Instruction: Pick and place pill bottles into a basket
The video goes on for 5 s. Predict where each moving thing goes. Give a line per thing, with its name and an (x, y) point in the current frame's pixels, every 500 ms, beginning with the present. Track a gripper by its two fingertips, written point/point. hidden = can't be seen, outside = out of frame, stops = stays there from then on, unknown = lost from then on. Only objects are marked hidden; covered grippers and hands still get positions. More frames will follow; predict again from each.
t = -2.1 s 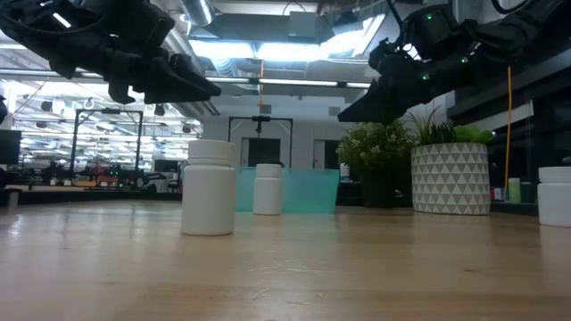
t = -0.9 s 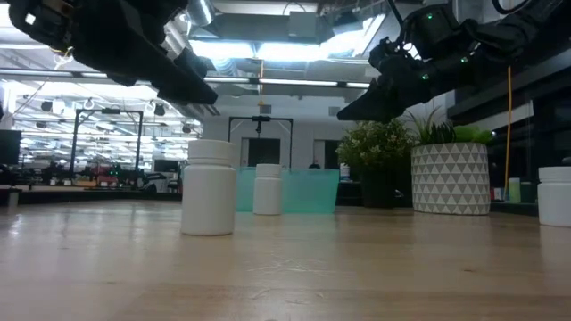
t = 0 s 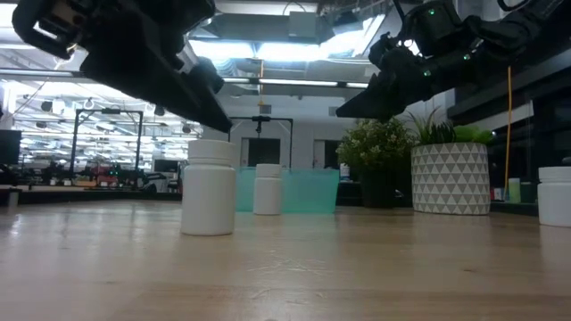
white pill bottle: (209, 187) (209, 187) (209, 187) (209, 187) (209, 187) (209, 187) (203, 187) (212, 129) (232, 108) (241, 121) (247, 139)
robot's left gripper: (227, 129)/(196, 115) (220, 154)/(187, 145) (228, 153)/(200, 144) (225, 157)/(194, 148) (222, 167)/(188, 160) (227, 159)/(201, 155) (218, 160)/(197, 158) (214, 114)/(205, 111) (235, 87)/(234, 86) (237, 103)/(238, 103) (253, 123)/(255, 123)
robot's right gripper: (337, 118)/(337, 118) (337, 118)/(337, 118) (337, 117)/(337, 118) (337, 117)/(337, 118) (337, 117)/(337, 118) (332, 122)/(332, 122) (329, 126)/(329, 126) (334, 132)/(334, 132) (330, 124)/(330, 124) stops

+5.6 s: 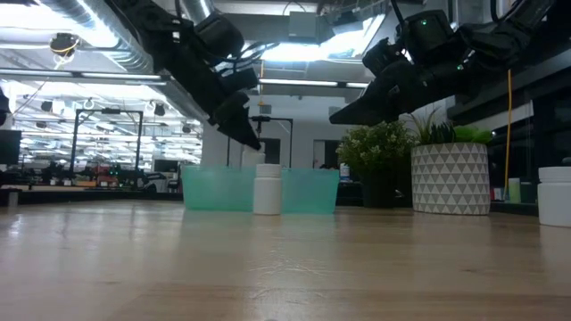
white pill bottle: (253, 161) (255, 175) (252, 181) hidden hidden hidden hidden hidden hidden hidden hidden
robot's left gripper: (254, 147)/(258, 148) (257, 159)/(261, 161) (254, 166)/(258, 167) (250, 170)/(255, 171) (248, 171)/(253, 172) (249, 171)/(255, 172) (249, 169)/(256, 170) (246, 131)/(252, 130) (252, 102)/(251, 101) (258, 96)/(251, 92) (258, 98)/(249, 93)

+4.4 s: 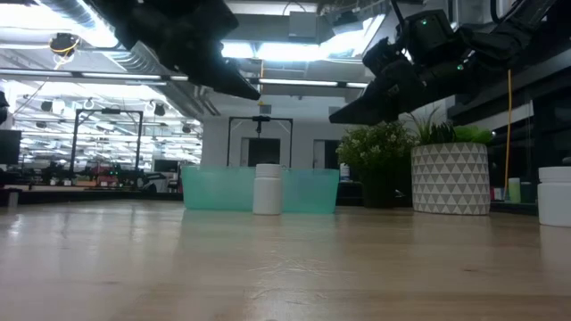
white pill bottle: (268, 189) (268, 189) (268, 189) (268, 189) (268, 189) (268, 189) (269, 189) (270, 172) (272, 143) (274, 127) (281, 147)
robot's left gripper: (258, 97)/(251, 94) (258, 97)/(250, 93) (250, 122)/(246, 118) (255, 159)/(254, 159) (261, 160)/(261, 160) (269, 176)/(269, 180) (272, 175)/(271, 178) (273, 174)/(273, 175) (277, 147)/(276, 146) (272, 95)/(273, 93) (281, 138)/(283, 138)

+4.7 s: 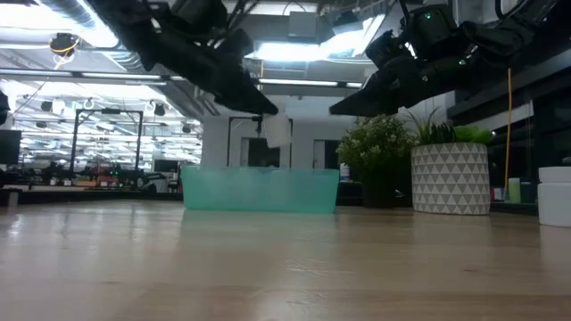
white pill bottle: (276, 125) (284, 161) (283, 164) (282, 166) (281, 169) (277, 173) (277, 175) hidden hidden hidden hidden
robot's left gripper: (274, 113)/(276, 112) (283, 150)/(286, 151) (277, 160)/(281, 162) (276, 159)/(280, 161) (279, 155)/(283, 157) (276, 160)/(280, 162) (274, 162)/(278, 163) (274, 166)/(278, 167) (274, 166)/(279, 167) (279, 159)/(284, 161) (285, 133)/(289, 134)

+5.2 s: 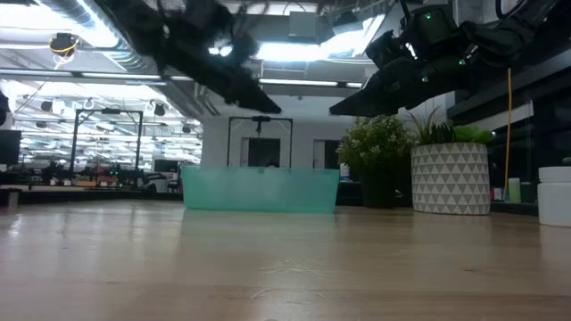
robot's left gripper: (277, 111)/(280, 112) (233, 87)/(233, 87) (193, 99)/(193, 99) (188, 95)/(188, 94) (194, 84)/(194, 84) (198, 74)/(197, 74) (198, 74)/(197, 74) (198, 74)/(197, 74) (198, 74)/(197, 74) (198, 75)/(197, 74) (197, 79)/(196, 79)
robot's right gripper: (331, 116)/(331, 116) (332, 118)/(331, 118) (332, 119)/(332, 119) (330, 113)/(330, 113) (383, 116)/(383, 116) (476, 102)/(476, 102) (535, 119)/(534, 119) (546, 122)/(545, 123) (560, 126)/(560, 129) (555, 127)/(560, 130) (553, 141)/(564, 144)

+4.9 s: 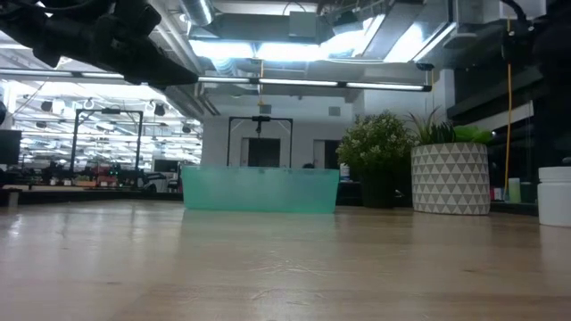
white pill bottle: (560, 196) (560, 196) (560, 196) (560, 196) (560, 196) (560, 196) (560, 196) (553, 195) (530, 186) (447, 139) (368, 98)
robot's right gripper: (553, 141)/(562, 143) (554, 141)/outside (560, 161)/outside (541, 178)/outside (540, 189)/outside (535, 198)/outside (541, 199)/outside (542, 197)/(569, 196) (516, 186)/(538, 189) (447, 125)/(458, 134) (366, 89)/(371, 99)

